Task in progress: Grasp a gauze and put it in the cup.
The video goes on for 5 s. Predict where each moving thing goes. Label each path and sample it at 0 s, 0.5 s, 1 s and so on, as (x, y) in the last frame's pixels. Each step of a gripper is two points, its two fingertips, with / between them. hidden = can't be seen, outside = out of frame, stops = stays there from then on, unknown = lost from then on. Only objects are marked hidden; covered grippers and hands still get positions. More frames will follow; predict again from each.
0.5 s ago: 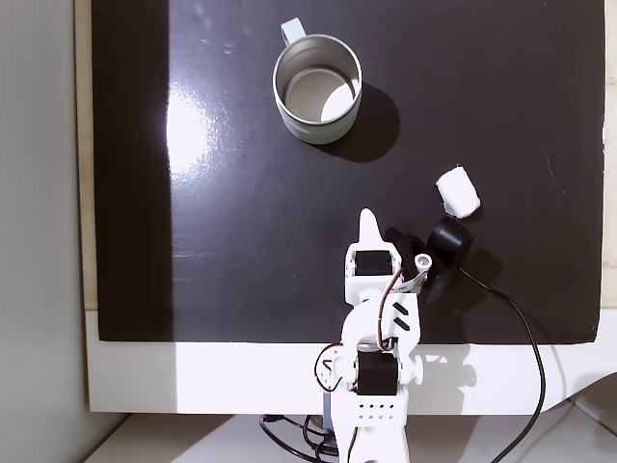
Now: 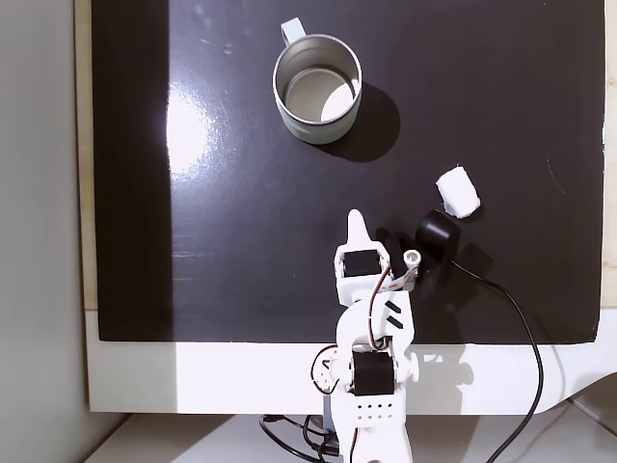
gripper: (360, 212)/(360, 212) (381, 217)/(381, 217) (432, 216)/(432, 216) (460, 198)/(461, 197) (462, 203)/(463, 203) (463, 212)/(493, 198) (454, 219)/(494, 192) (455, 212)/(491, 185) (446, 206)/(463, 192) (449, 204)/(455, 199) (448, 192)/(455, 186)

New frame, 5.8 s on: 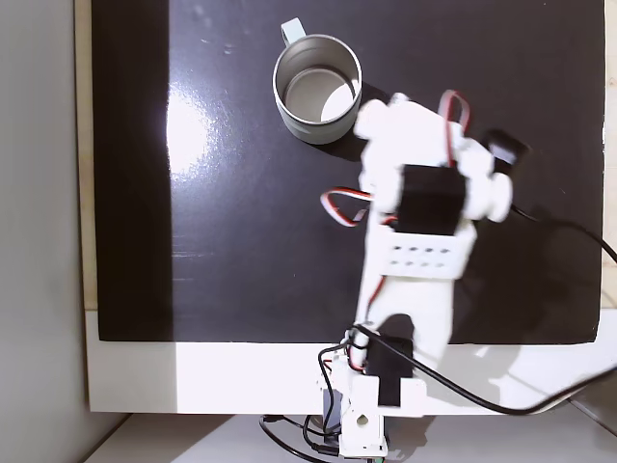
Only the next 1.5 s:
gripper: (386, 136)/(391, 126) (332, 92)/(335, 82) (328, 85)/(331, 75) (313, 87)/(327, 28)

